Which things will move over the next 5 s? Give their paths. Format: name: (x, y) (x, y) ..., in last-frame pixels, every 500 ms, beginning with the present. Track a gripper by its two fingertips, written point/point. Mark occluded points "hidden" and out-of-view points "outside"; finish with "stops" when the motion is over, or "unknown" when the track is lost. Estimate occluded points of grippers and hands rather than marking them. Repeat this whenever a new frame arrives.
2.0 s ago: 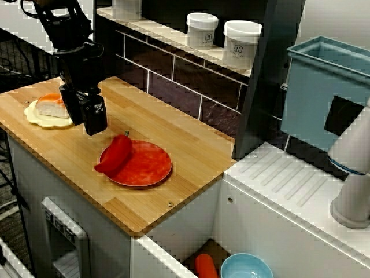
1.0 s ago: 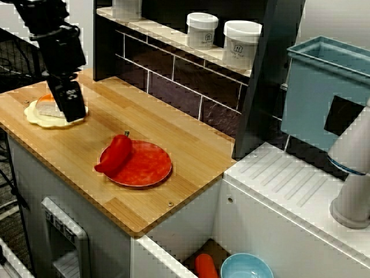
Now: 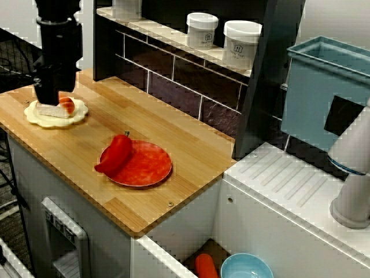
salmon sushi piece: (55, 106) (55, 106) (55, 106) (55, 106) (56, 106) (56, 107) (55, 106) (56, 98) (71, 87) (103, 90) (123, 102)
black robot gripper: (48, 104)/(65, 90) (44, 100)/(60, 87) (40, 96)/(56, 84) (37, 95)/(53, 83) (40, 107)/(53, 92) (44, 114)/(53, 98) (46, 115)/(54, 99) (46, 107)/(54, 92) (62, 97)/(69, 83) (95, 101)/(100, 87) (117, 111)/(119, 97)

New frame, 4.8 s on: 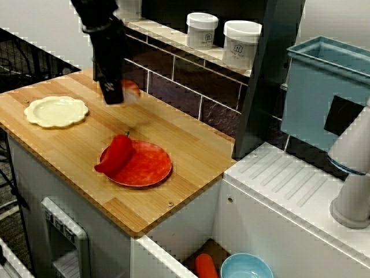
salmon sushi piece: (121, 92) (125, 117) (127, 123) stops
pale yellow scalloped plate: (56, 112) (56, 112) (56, 112) (56, 112) (55, 119) (53, 125) (51, 130) stops
black robot gripper: (114, 103)/(118, 89) (120, 124)/(121, 108) (93, 106)/(92, 94) (73, 96)/(68, 91) (76, 107)/(69, 100) (85, 118)/(76, 107) (95, 127)/(84, 114) (95, 122)/(84, 110) (97, 121)/(86, 110) (99, 134)/(84, 124) (104, 138)/(82, 131)

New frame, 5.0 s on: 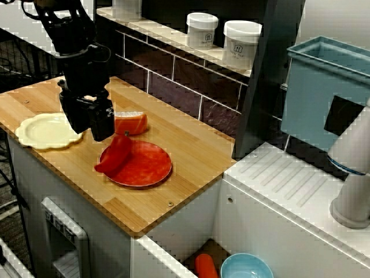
red chili pepper: (116, 155) (116, 155) (116, 155) (115, 154) (113, 152) (108, 151) (97, 139) (89, 129) (90, 128) (90, 129) (91, 138)
red round plate: (136, 164) (136, 164) (136, 164) (136, 164) (135, 163) (131, 165) (119, 161) (109, 157) (110, 157) (109, 157) (108, 163)
black robot gripper: (104, 138)/(82, 131) (113, 142)/(88, 136) (120, 148)/(94, 141) (126, 152)/(100, 146) (126, 156)/(105, 150) (122, 154)/(102, 148) (111, 142)/(91, 135) (103, 131)/(83, 125) (104, 130)/(84, 123) (104, 129)/(86, 123) (104, 141)/(89, 132)

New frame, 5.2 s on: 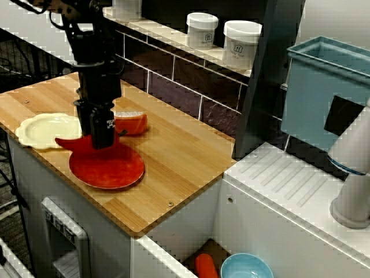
red chili pepper: (91, 143) (105, 157) (109, 159) (108, 159) (105, 160) (105, 160) (105, 159) (107, 159) (104, 158) (90, 123) (75, 101)
black robot gripper: (103, 147)/(91, 137) (108, 151)/(92, 141) (108, 146)/(90, 136) (114, 158)/(94, 146) (116, 159)/(93, 148) (116, 159)/(93, 148) (117, 163)/(94, 153) (118, 165)/(98, 154) (113, 166)/(94, 153) (98, 131)/(79, 121) (82, 107)/(64, 99)

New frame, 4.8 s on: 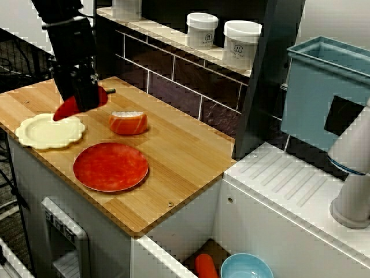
red chili pepper: (82, 103) (64, 98) (51, 109) (42, 119) (43, 123) (47, 126) stops
black robot gripper: (89, 109)/(71, 101) (71, 104)/(54, 96) (58, 115)/(42, 106) (49, 124)/(34, 115) (52, 123)/(38, 115) (58, 120)/(45, 114) (70, 112)/(58, 107) (82, 112)/(72, 104) (95, 117)/(88, 106) (113, 118)/(107, 106) (121, 120)/(116, 107)

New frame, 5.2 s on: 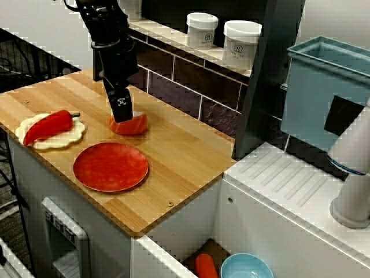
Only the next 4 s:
salmon sushi piece: (128, 123) (128, 123) (128, 123) (128, 123) (124, 120) (120, 116) (112, 119) (109, 131) (105, 143)
black robot gripper: (124, 120)/(119, 108) (127, 120)/(122, 107) (130, 124)/(125, 111) (130, 130)/(125, 115) (127, 129)/(122, 114) (123, 123)/(118, 109) (113, 129)/(108, 114) (109, 141)/(104, 126) (105, 154)/(100, 137)

